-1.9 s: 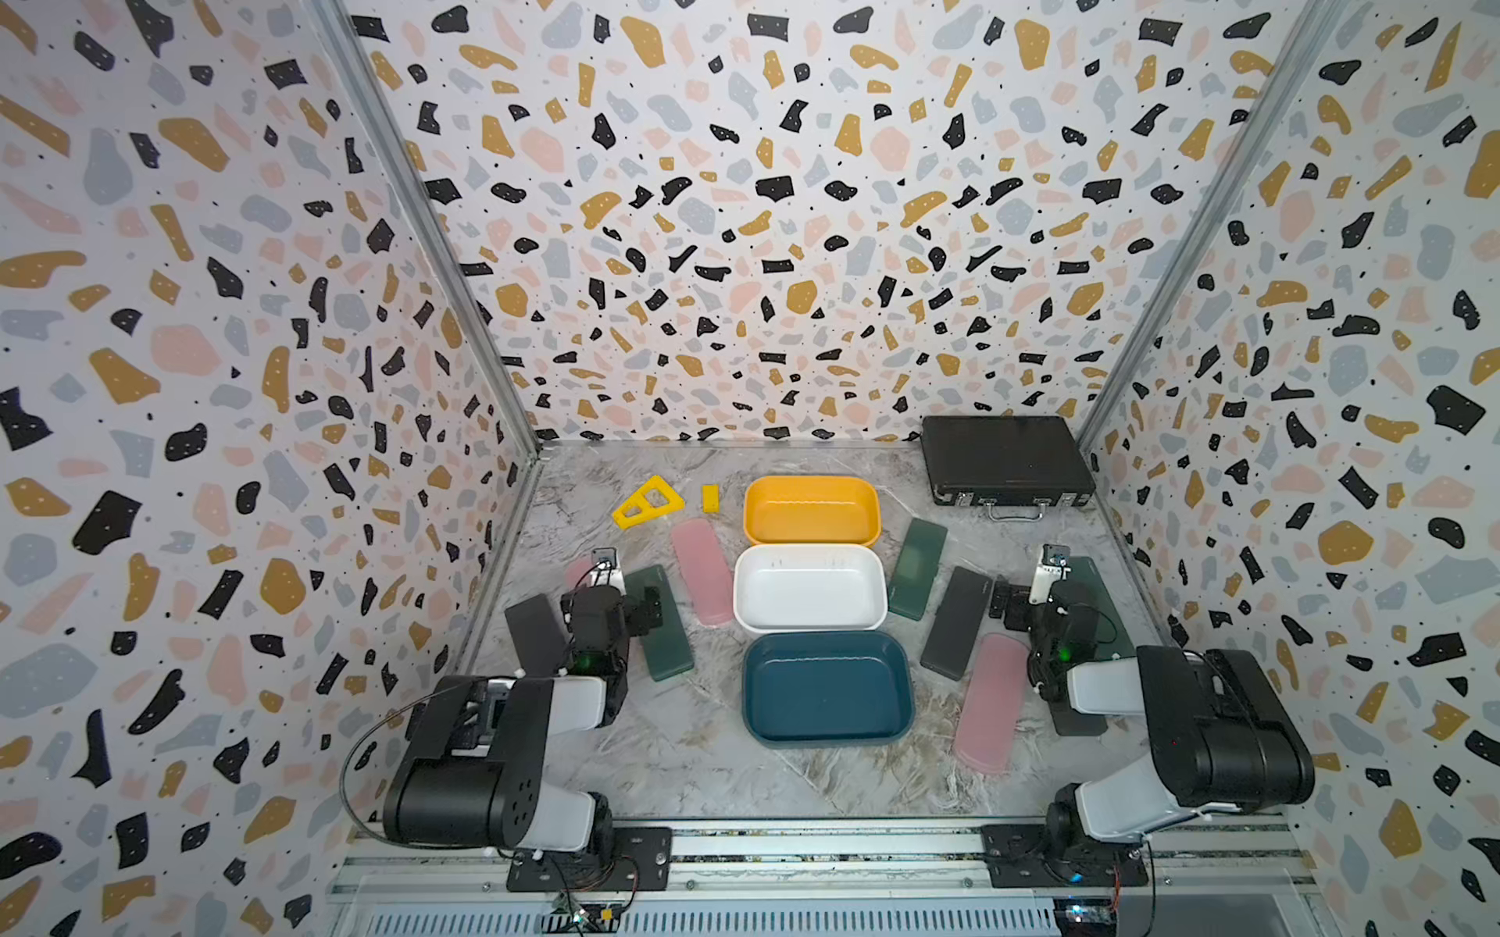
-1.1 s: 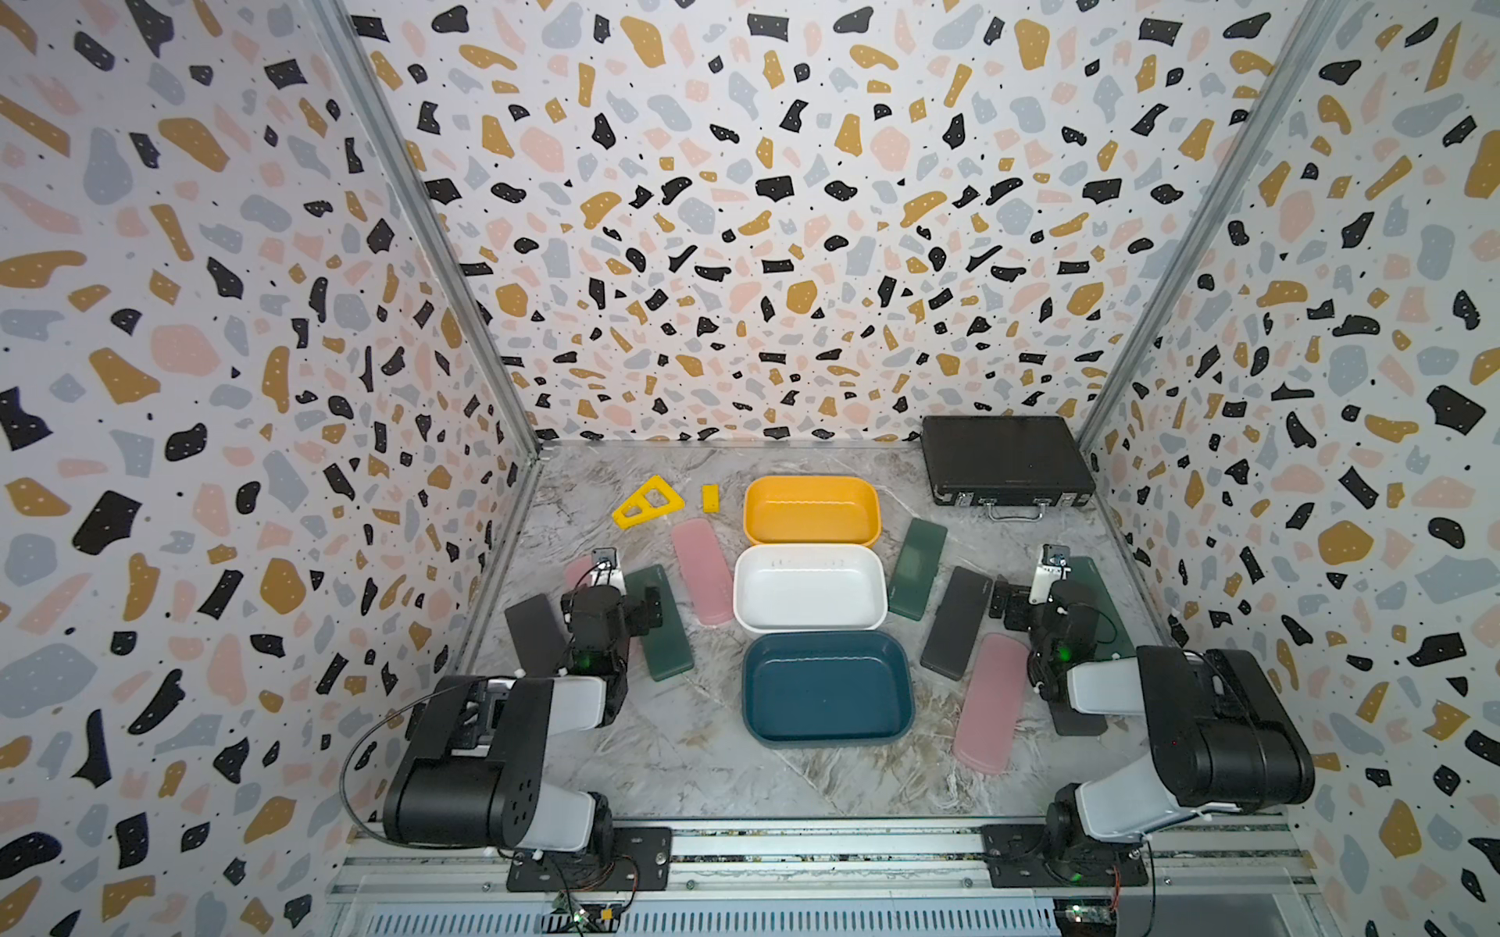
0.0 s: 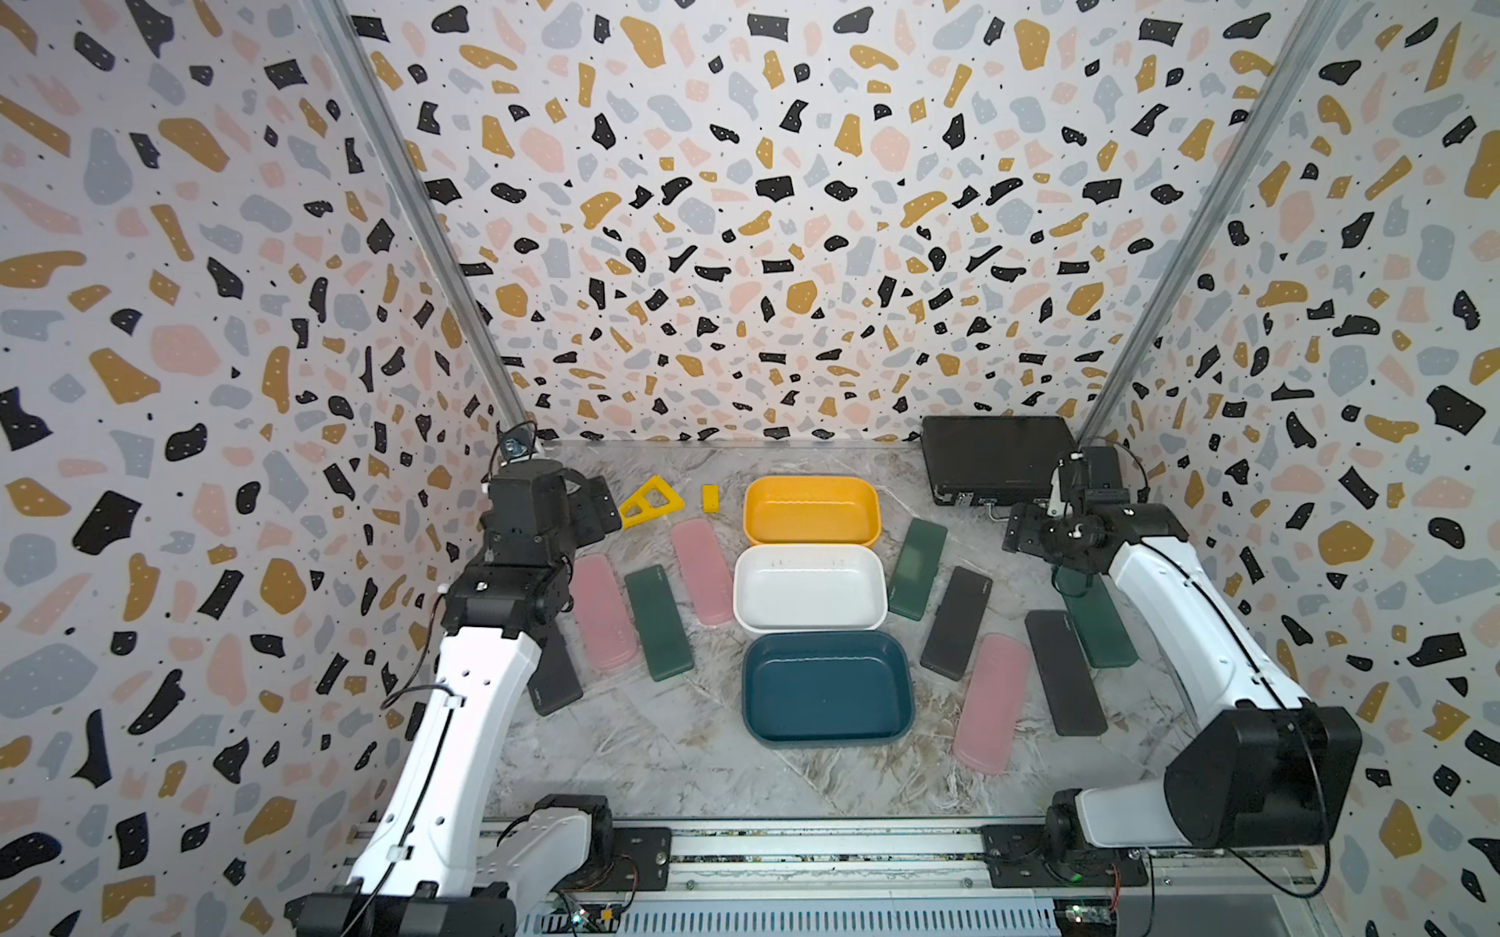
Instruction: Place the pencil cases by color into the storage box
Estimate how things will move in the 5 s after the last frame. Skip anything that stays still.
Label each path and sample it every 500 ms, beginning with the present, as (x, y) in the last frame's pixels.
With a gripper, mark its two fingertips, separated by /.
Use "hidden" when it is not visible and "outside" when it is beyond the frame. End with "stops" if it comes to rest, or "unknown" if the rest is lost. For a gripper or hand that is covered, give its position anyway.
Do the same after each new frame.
dark green pencil case: (916, 567) (916, 567) (916, 567) (916, 567) (916, 567) (919, 568) (921, 569) (928, 562) (929, 531) (893, 532) (844, 553)
left gripper: (511, 506)/(607, 497) (536, 561)/(621, 543) (547, 576)/(628, 559) (554, 581)/(633, 564) stops
right gripper: (1010, 529)/(1085, 548) (952, 531)/(1025, 558) (919, 527)/(991, 554) (896, 524)/(969, 549) (891, 529)/(963, 555) (895, 535)/(962, 558) (899, 541)/(962, 560) (906, 539)/(964, 555) (906, 513)/(962, 513) (875, 531)/(920, 507) (837, 569)/(860, 532)

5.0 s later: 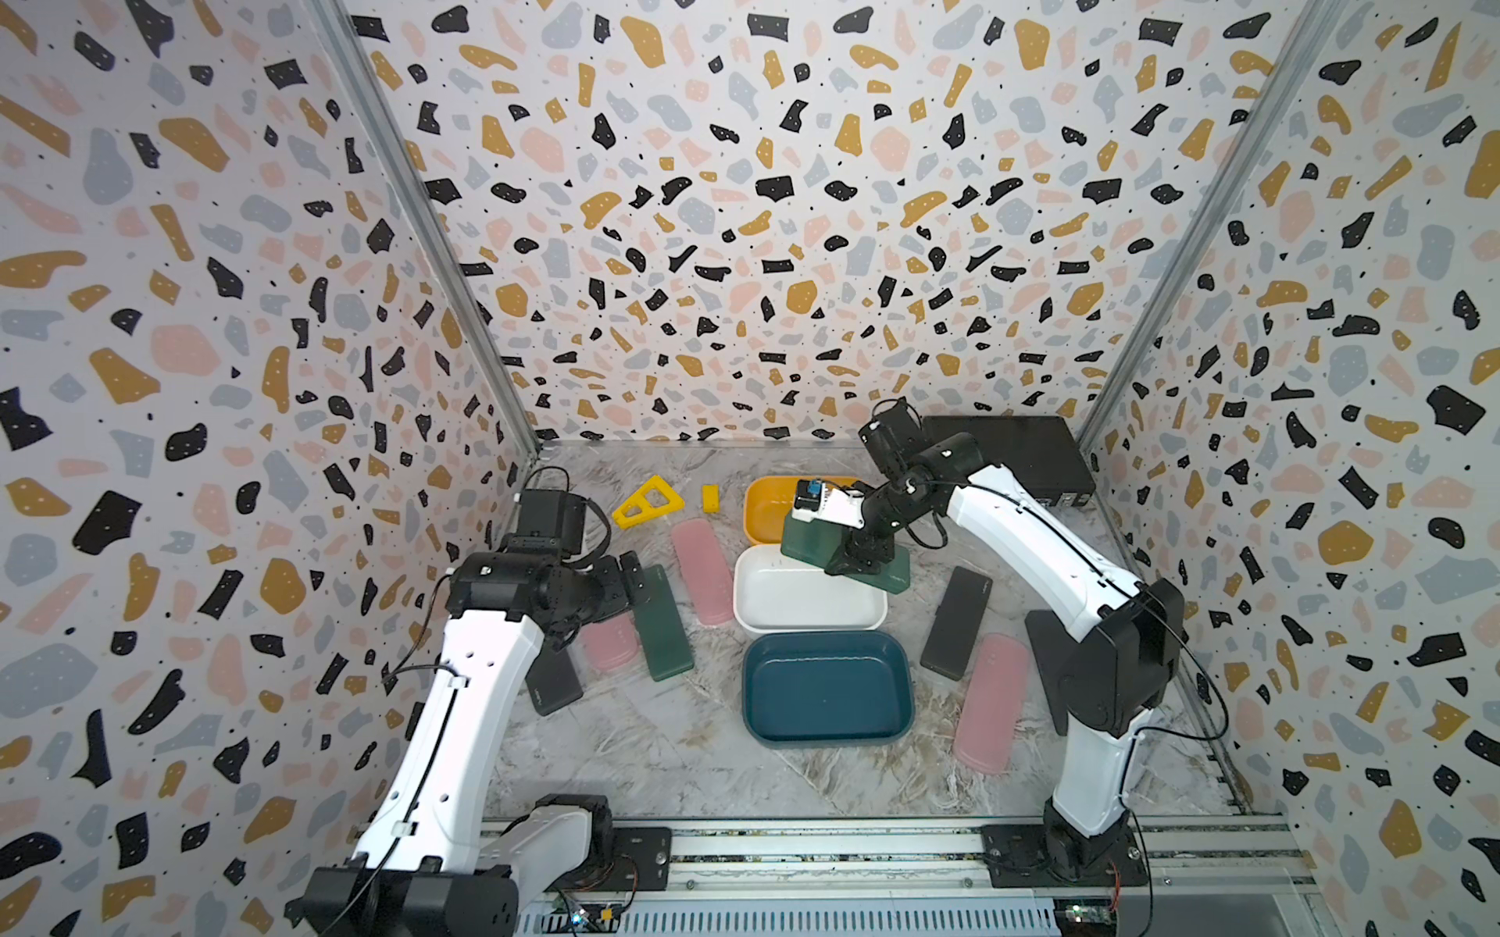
dark green pencil case: (844, 553) (820, 576) (813, 576) (817, 591) stops
left gripper: (558, 588)/(635, 572) (560, 590)/(637, 576) (562, 593)/(640, 579) (565, 595)/(642, 581) (567, 597)/(644, 583) (567, 597)/(645, 583) (567, 599)/(645, 585) (569, 607)/(646, 595) (579, 594)/(662, 565) (624, 553)/(703, 524) (648, 540)/(721, 515)
right gripper: (837, 569)/(860, 532) (816, 597)/(825, 555) (811, 597)/(818, 555) (810, 610)/(817, 570) (808, 614)/(815, 574) (806, 616)/(813, 576) (805, 619)/(813, 573) (808, 615)/(817, 564) (822, 597)/(841, 547) (847, 615)/(878, 568) (859, 636)/(896, 590)

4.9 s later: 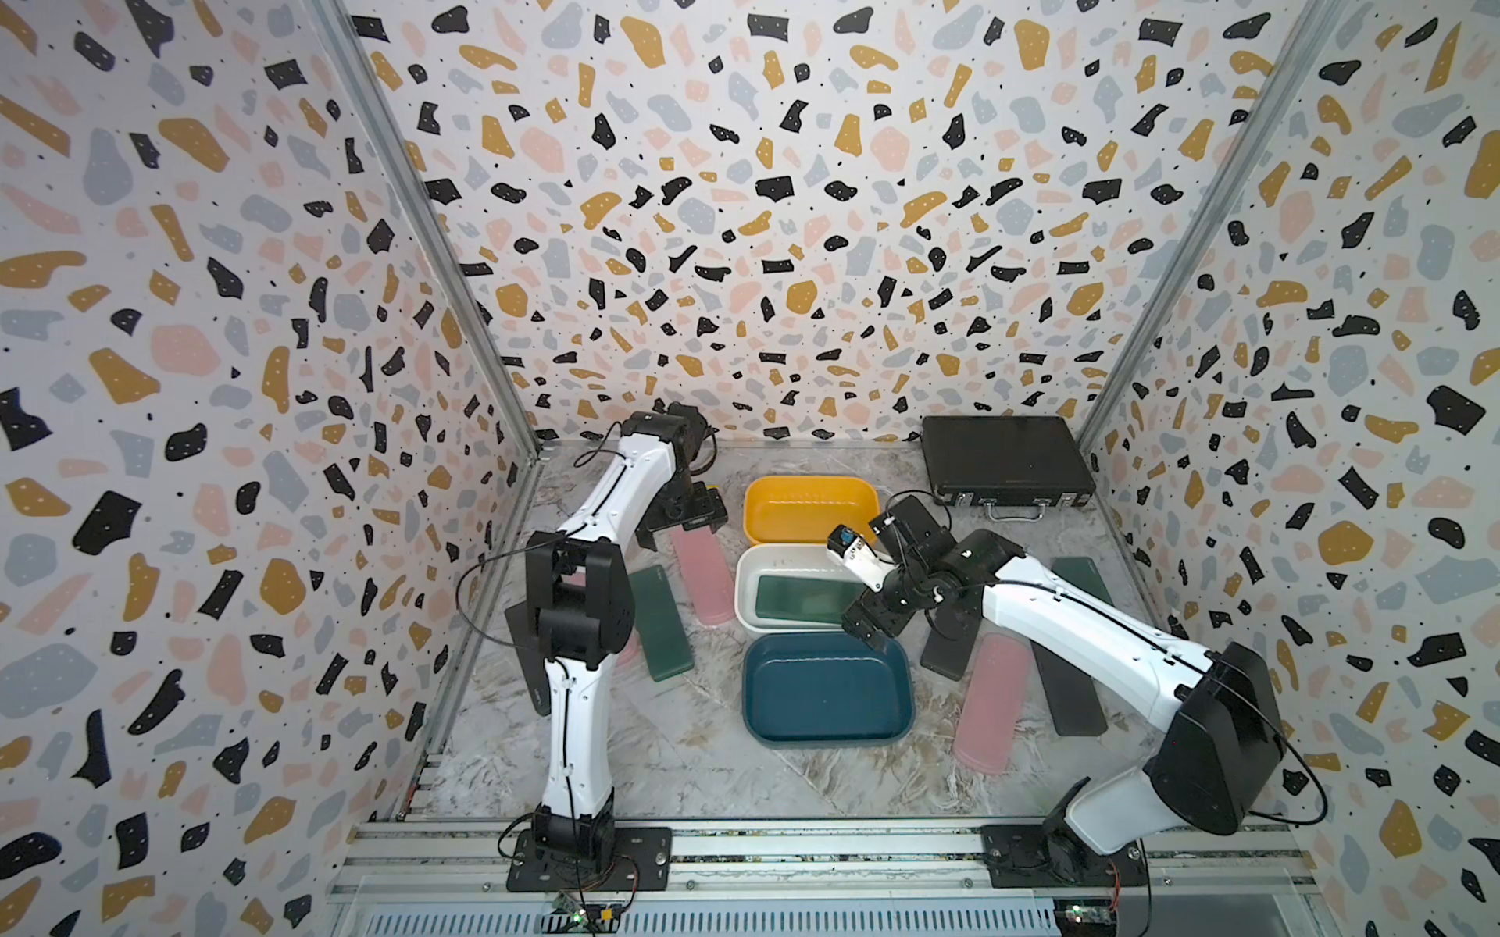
pink pencil case: (703, 572) (703, 572) (703, 572) (703, 572) (701, 574) (693, 562) (683, 521) (713, 470) (759, 463) (797, 460) (806, 477)
left gripper: (647, 539)/(720, 513) (657, 551)/(729, 528) (663, 563)/(734, 542) (663, 573)/(734, 552) (667, 572)/(728, 553) (658, 551)/(718, 535) (652, 510)/(713, 501) (684, 469)/(737, 479) (735, 458)/(769, 487) (777, 451)/(795, 488) (789, 466)/(800, 503)
right gripper: (858, 635)/(895, 588) (862, 647)/(902, 600) (862, 647)/(902, 600) (860, 647)/(902, 600) (860, 647)/(902, 600) (862, 638)/(914, 596) (877, 635)/(937, 601) (892, 635)/(955, 612) (899, 635)/(964, 619) stops

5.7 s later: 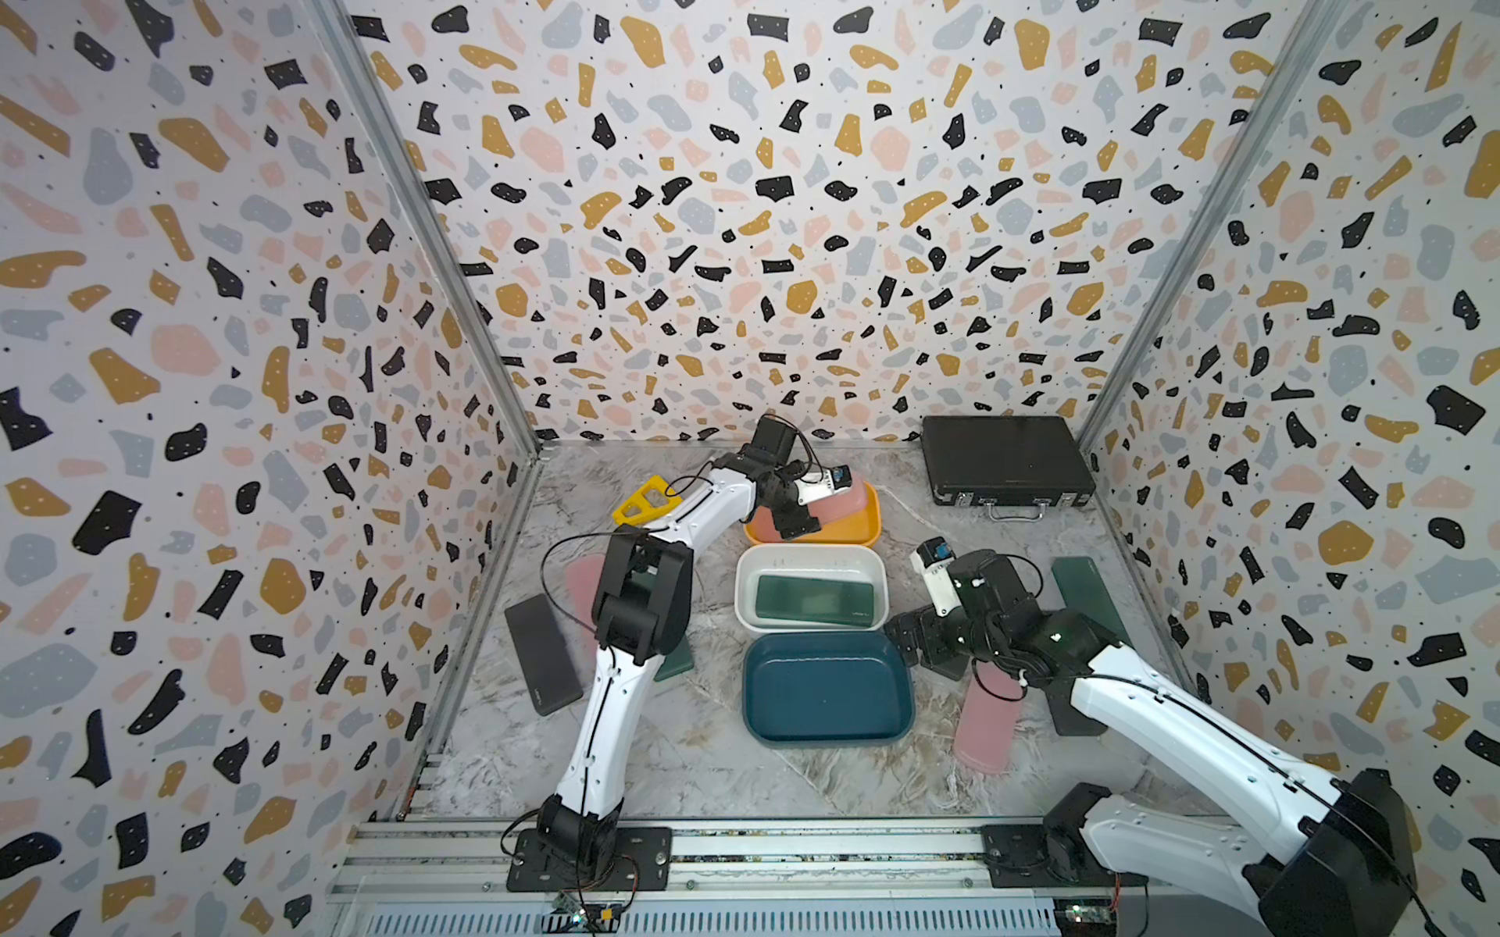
dark grey pencil case: (956, 623) (956, 623) (956, 623) (956, 623) (956, 623) (956, 623) (956, 623) (955, 623) (949, 619) (951, 610) (945, 594)
left gripper: (797, 497)/(802, 532) (797, 500)/(800, 538) (799, 489)/(803, 531) (789, 455)/(806, 493) (734, 457)/(785, 483) (701, 501)/(769, 513) (686, 531)/(756, 538) (681, 542)/(752, 547) (676, 552)/(747, 558) (666, 559)/(739, 562) (648, 573)/(721, 569)
right gripper: (895, 640)/(963, 630) (896, 640)/(964, 630) (901, 639)/(969, 631) (927, 629)/(995, 636) (935, 604)/(1005, 628) (933, 600)/(1005, 630) (923, 596)/(1000, 630) (919, 600)/(994, 632) (924, 603)/(982, 626) (926, 596)/(982, 610) (921, 588)/(975, 583)

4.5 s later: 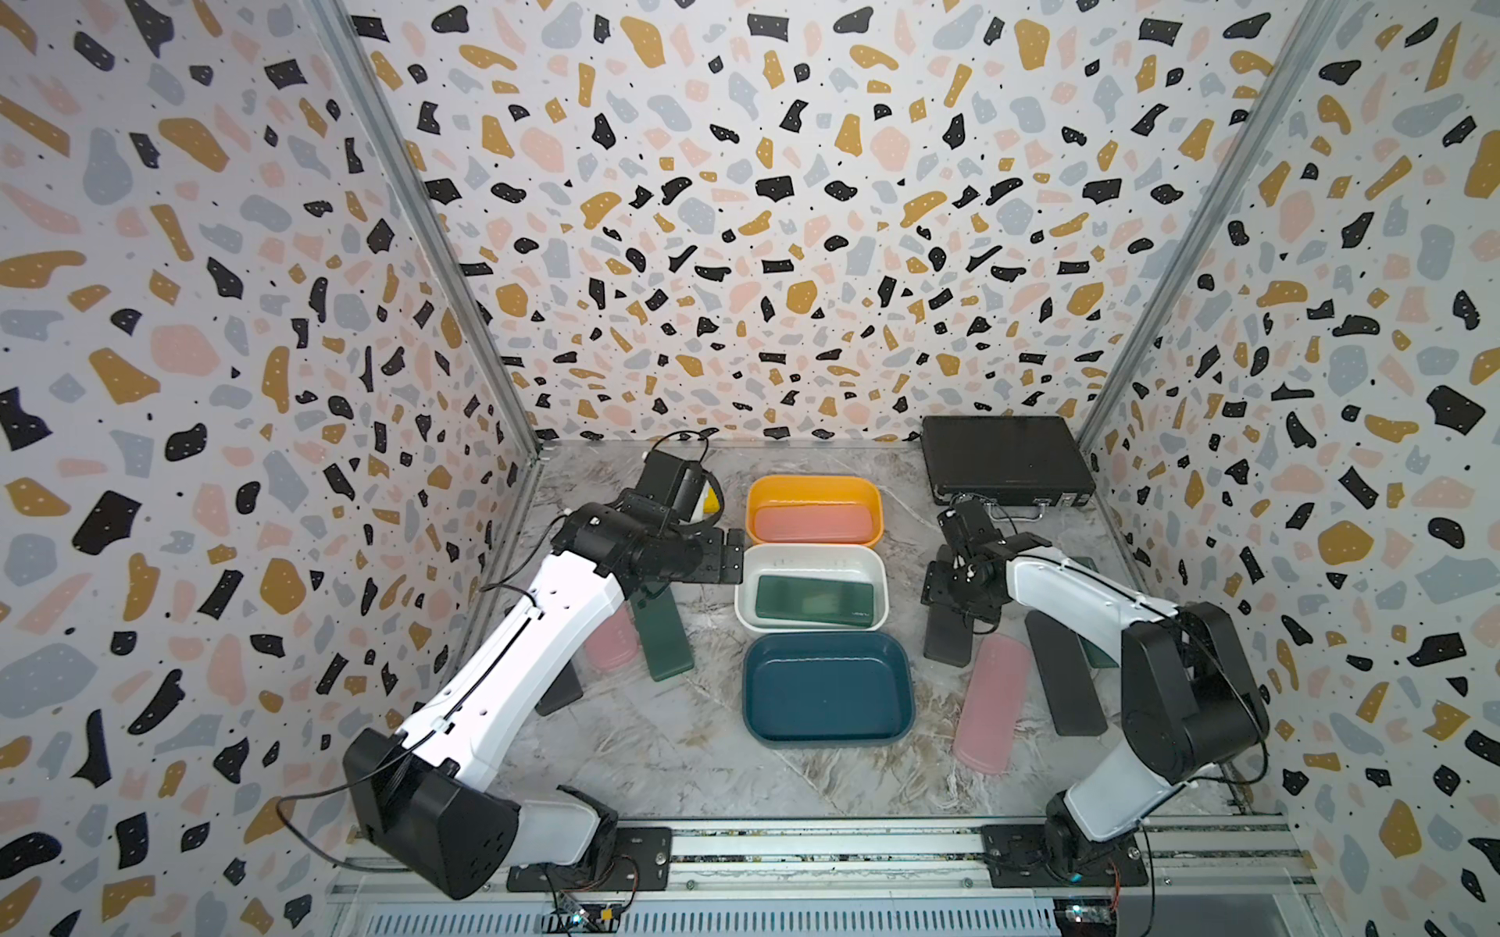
dark grey pencil case: (952, 609) (945, 593) (911, 610) (876, 648) (852, 677) (836, 685) (826, 692) stops
left gripper: (666, 560)/(738, 562) (647, 574)/(720, 569) (644, 581)/(720, 568) (631, 582)/(709, 563) (621, 589)/(701, 568) (614, 595)/(694, 571) (612, 598)/(691, 574) stops
right gripper: (926, 595)/(982, 609) (921, 588)/(975, 581) (899, 624)/(938, 593) (874, 670)/(899, 629) (859, 700)/(869, 656) (842, 709)/(849, 664) (831, 716)/(835, 671) stops

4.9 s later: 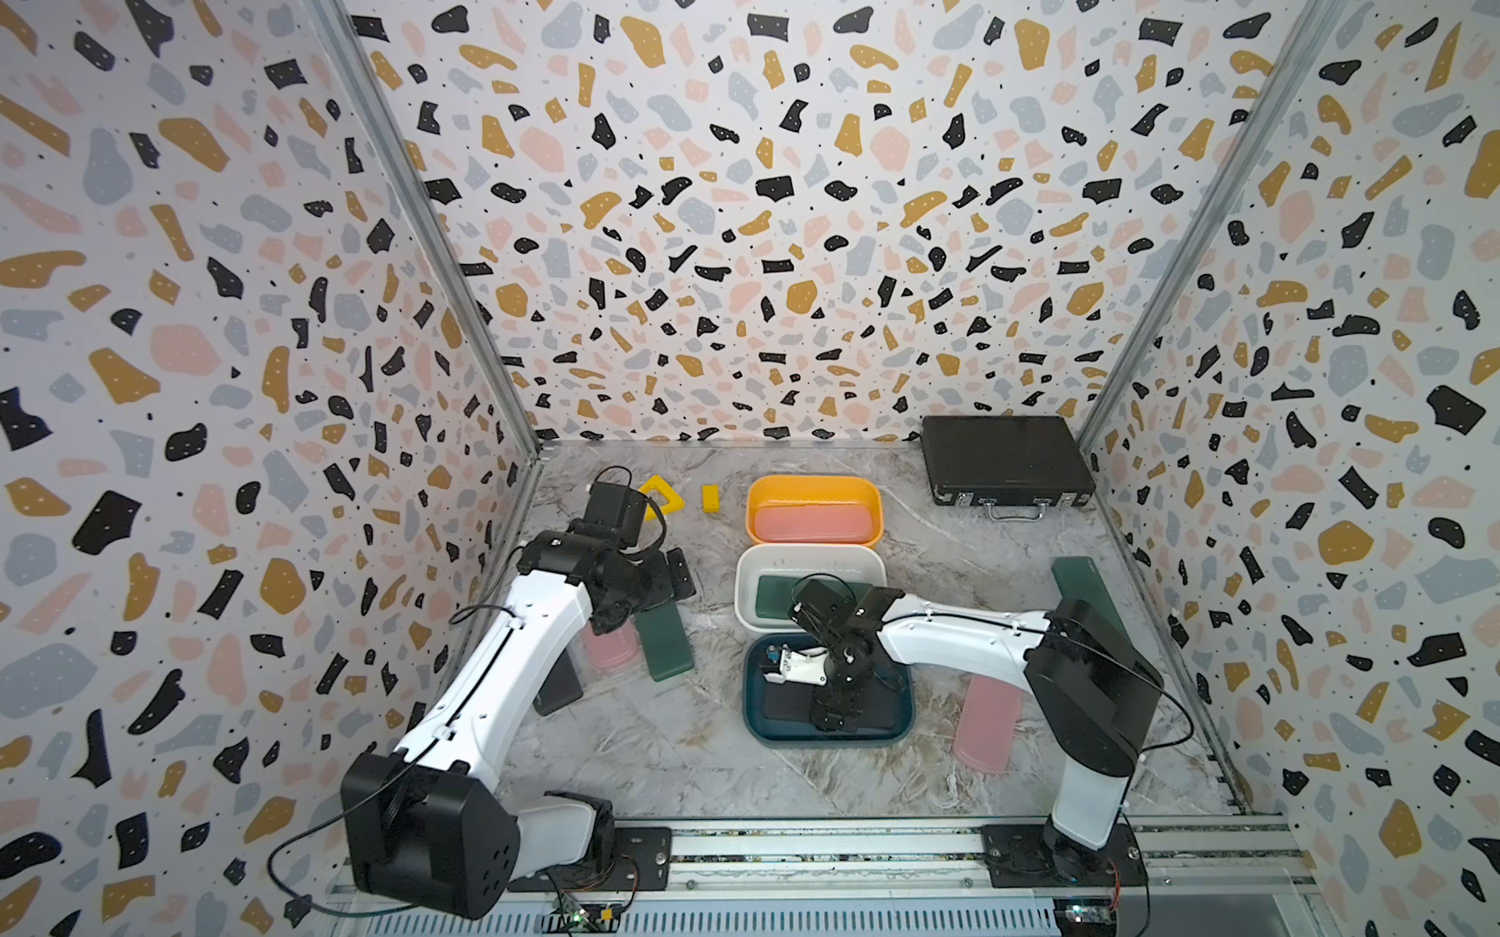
right gripper: (832, 729)/(837, 670) (837, 717)/(851, 661) (848, 709)/(875, 656) (856, 708)/(891, 657) (860, 712)/(898, 663) (862, 714)/(898, 665) (862, 714)/(898, 665) (862, 714)/(898, 665) (862, 714)/(898, 665) (862, 713)/(899, 664) (868, 704)/(913, 657)

